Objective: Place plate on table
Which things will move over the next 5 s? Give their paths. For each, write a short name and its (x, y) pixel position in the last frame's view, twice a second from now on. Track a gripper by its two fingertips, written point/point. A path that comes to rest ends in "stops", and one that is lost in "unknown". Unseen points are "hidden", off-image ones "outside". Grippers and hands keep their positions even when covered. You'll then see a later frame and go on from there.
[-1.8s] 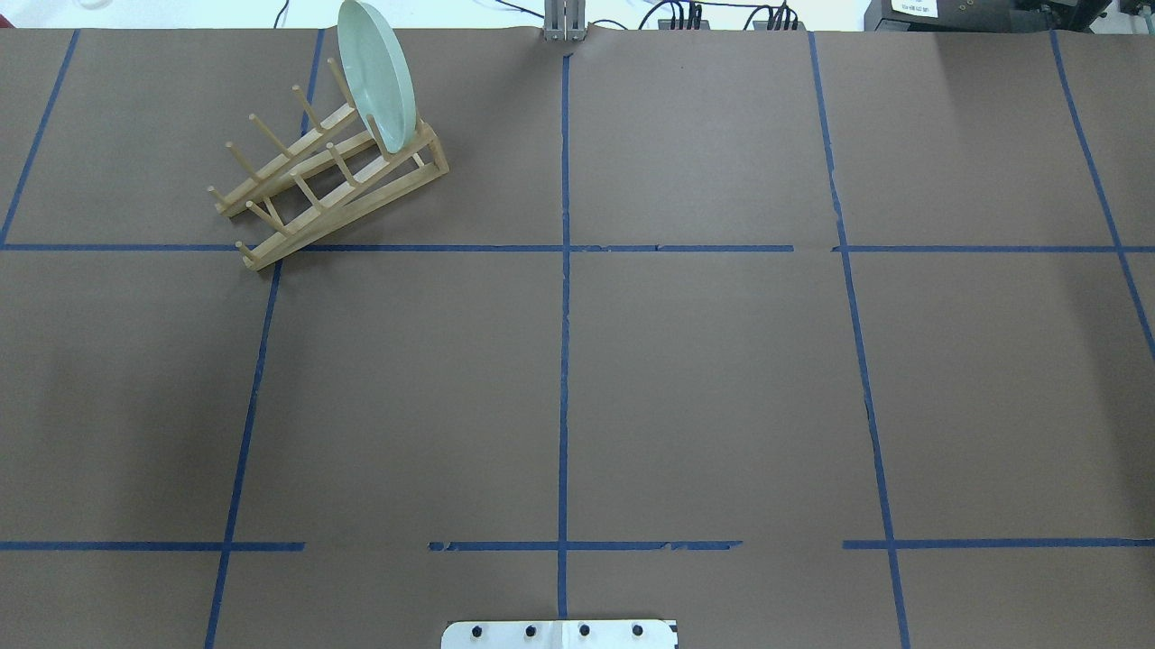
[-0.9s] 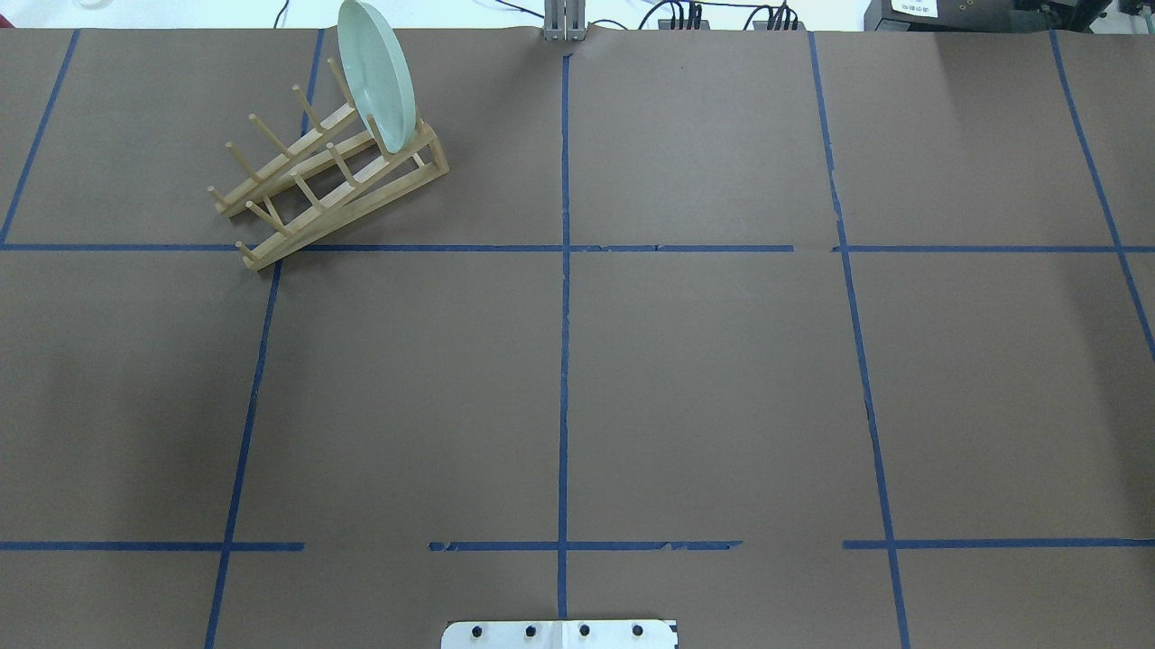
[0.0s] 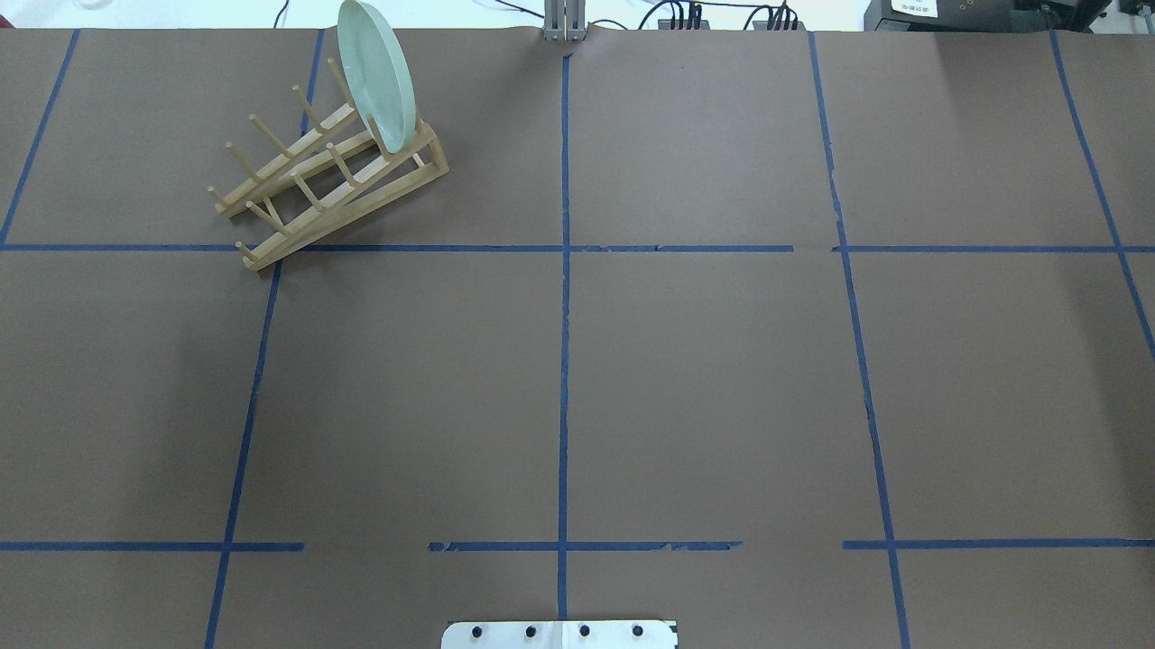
pale green plate: (377, 76) (377, 76) (377, 76) (377, 76) (377, 76) hidden hidden hidden hidden hidden (333, 87)
robot's left gripper: outside (68, 112)/(139, 93) (191, 87)/(268, 57) (292, 96)/(367, 69) (329, 67)/(402, 40) (356, 57)/(426, 38) (354, 61)/(413, 48) (372, 57)/(393, 53) (379, 46)/(391, 43) outside (350, 42)/(365, 38)

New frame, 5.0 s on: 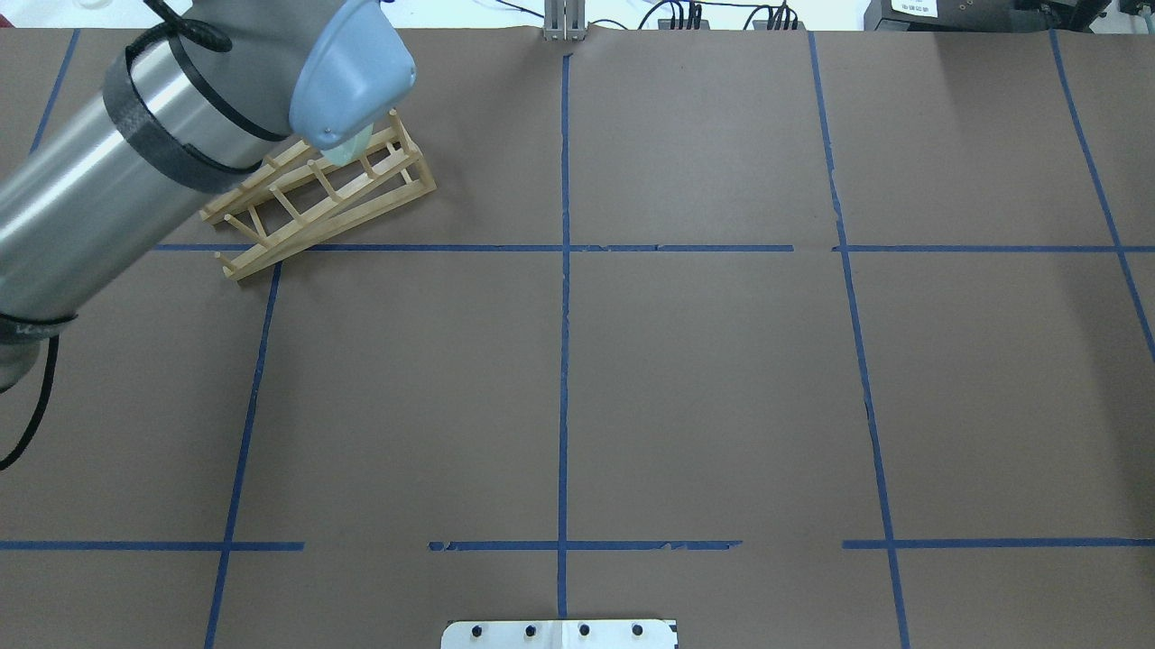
pale green plate: (332, 83) (384, 284) (393, 372) (395, 375) (394, 365) (398, 372) stops
robot's left gripper: (350, 38)/(364, 35) (414, 256)/(427, 252) (434, 373)/(444, 370) (439, 378)/(448, 376) (429, 350)/(441, 349) (447, 295)/(505, 284) (407, 109)/(485, 84) (176, 22)/(264, 22) outside outside outside

